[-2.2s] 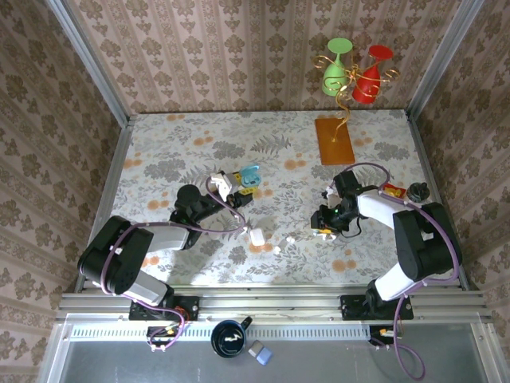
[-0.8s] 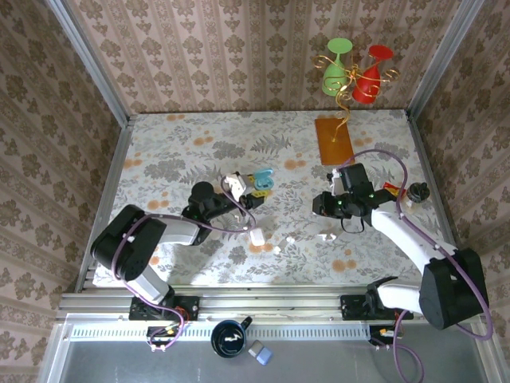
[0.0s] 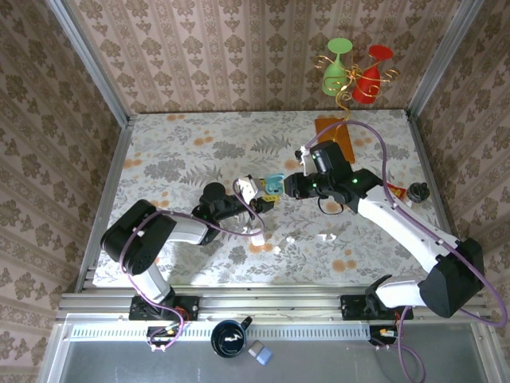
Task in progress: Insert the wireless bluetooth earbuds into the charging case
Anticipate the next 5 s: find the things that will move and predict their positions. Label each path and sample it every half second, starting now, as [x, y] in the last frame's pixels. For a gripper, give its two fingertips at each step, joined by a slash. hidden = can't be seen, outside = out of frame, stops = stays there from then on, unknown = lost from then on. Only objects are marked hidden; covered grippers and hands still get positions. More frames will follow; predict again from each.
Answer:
robot's right gripper: [285, 186]/[290, 185] [283, 184]/[288, 183] [280, 184]/[285, 183] [281, 187]/[286, 186] [280, 187]/[285, 186] [279, 188]/[285, 186] [278, 186]/[285, 184] [275, 187]/[286, 183] [274, 183]/[291, 178] [272, 177]/[292, 172] [284, 175]/[295, 183]

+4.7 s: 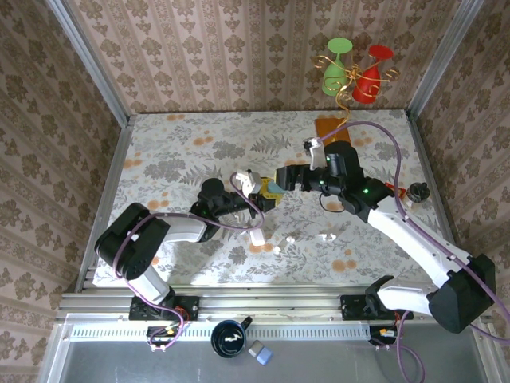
blue charging case: [275, 187] [274, 177] [274, 171] [278, 173] [280, 177] [278, 179] stops
robot's left gripper: [278, 185]/[282, 194] [275, 177]/[279, 186] [276, 170]/[280, 178] [272, 165]/[281, 182] [244, 174]/[263, 194] [219, 195]/[243, 208] [198, 207]/[226, 215] [201, 223]/[225, 230] [210, 230]/[227, 235] [214, 230]/[223, 232] [223, 207]/[232, 211]
robot's right gripper: [276, 173]/[296, 171] [279, 171]/[285, 180] [277, 165]/[277, 173] [279, 170]/[280, 173] [284, 173]/[286, 175] [279, 175]/[282, 178] [279, 170]/[291, 177] [282, 172]/[297, 177] [282, 177]/[298, 181] [283, 175]/[300, 179] [280, 183]/[295, 186]

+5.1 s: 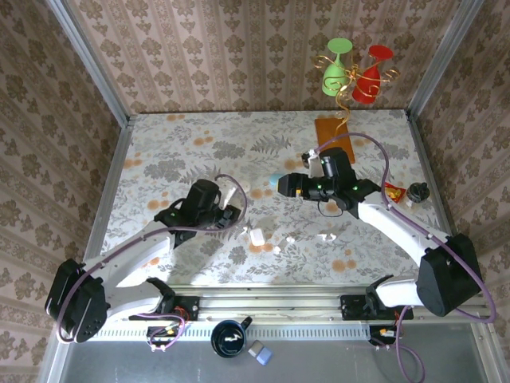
white oval charging case: hidden hidden hidden [257, 207] [261, 182] [261, 173] [259, 174] [257, 175] [257, 175] [258, 176] [260, 180]
robot's left gripper: [228, 204]/[237, 210] [250, 205]/[256, 214] [256, 204]/[262, 214] [254, 199]/[264, 217] [248, 183]/[262, 203] [254, 174]/[264, 192] [257, 171]/[264, 186] [259, 171]/[265, 184] [259, 171]/[265, 185] [260, 173]/[265, 183] [261, 177]/[265, 186]
robot's right gripper: [277, 186]/[293, 189] [263, 199]/[276, 200] [258, 207]/[267, 209] [264, 205]/[266, 206] [267, 181]/[268, 184] [268, 172]/[267, 176] [268, 172]/[267, 175] [265, 175]/[264, 178] [265, 175]/[264, 178] [266, 171]/[263, 181] [282, 177]/[292, 171]

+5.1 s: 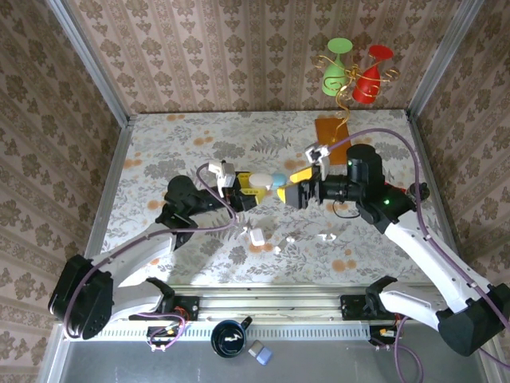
white oval charging case: [261, 180] [264, 190] [266, 199] [263, 195] [245, 178] [244, 178] [245, 179] [245, 180] stops
robot's left gripper: [262, 181]/[265, 190] [267, 195]/[268, 205] [268, 202]/[269, 212] [264, 198]/[266, 208] [248, 181]/[251, 190] [245, 182]/[249, 191] [246, 182]/[250, 192] stops
robot's right gripper: [279, 190]/[290, 178] [271, 202]/[283, 181] [272, 191]/[287, 171] [275, 188]/[290, 170] [297, 185]/[315, 183] [280, 231]/[291, 233] [269, 236]/[279, 239] [276, 236]/[287, 237] [270, 236]/[281, 236] [269, 242]/[279, 243] [272, 246]/[279, 247]

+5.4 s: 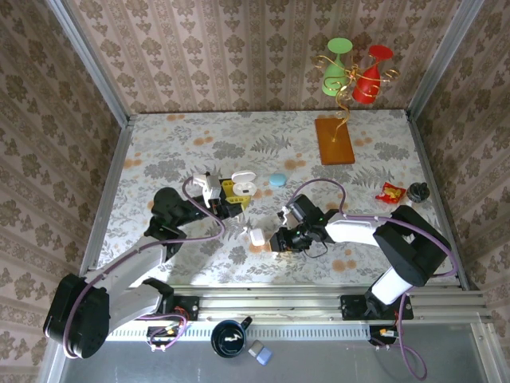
white oval charging case: [244, 184] [245, 184] [249, 182] [259, 191] [266, 198] [271, 203] [271, 204] [272, 204] [271, 202] [256, 188] [242, 179]
white earbud: [275, 254] [277, 255] [284, 237] [292, 226] [285, 216] [279, 209] [276, 210] [276, 209] hidden [254, 189] [245, 184]
robot's left gripper: [246, 186]/[249, 196] [246, 187]/[250, 196] [250, 185]/[255, 194] [259, 192]/[264, 201] [270, 204]/[275, 213] [277, 204]/[281, 213] [277, 204]/[282, 214] [278, 205]/[282, 214] [278, 202]/[282, 211] [259, 192]/[264, 200] [240, 179]/[247, 187]
robot's right gripper: [271, 249]/[278, 249] [273, 250]/[277, 251] [286, 231]/[289, 231] [298, 221]/[301, 221] [292, 205]/[294, 205] [281, 200]/[284, 201] [278, 204]/[281, 205] [276, 204]/[280, 205] [278, 198]/[288, 201] [295, 203]/[306, 207] [285, 216]/[298, 217]

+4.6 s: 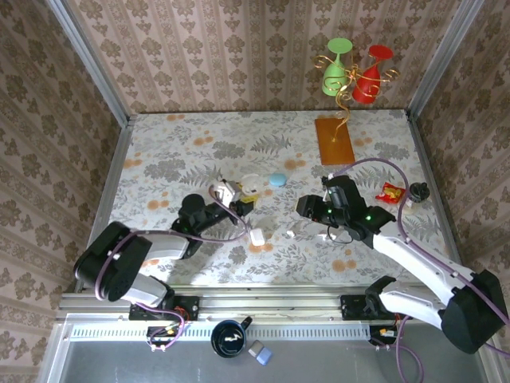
white oval charging case: [252, 184] [239, 178] [237, 180] [238, 181] [239, 183] [243, 188] [249, 197] [258, 204] stops
white earbud: [254, 189] [243, 183] [241, 185] [242, 186] [243, 188] [247, 193] [253, 202] [262, 209] [264, 210] hidden hidden
white earbud: [290, 234] [290, 234] [290, 234] [290, 236] [289, 238] [289, 235] [288, 224] [278, 211] [267, 210] [262, 210] [256, 207]
robot's left gripper: [251, 188]/[257, 195] [240, 180]/[246, 188] [237, 184]/[244, 191] [238, 185]/[244, 192] [239, 186]/[246, 194] [242, 189]/[248, 196] [248, 202]/[253, 210] [258, 208]/[261, 217] stops
robot's right gripper: [298, 205]/[309, 209] [280, 215]/[293, 216] [277, 221]/[287, 221] [283, 231]/[292, 231] [285, 233]/[292, 233] [287, 236]/[291, 236] [289, 216]/[293, 215] [275, 205]/[278, 202] [267, 206]/[270, 203] [263, 209]/[266, 205] [261, 204]/[272, 192]

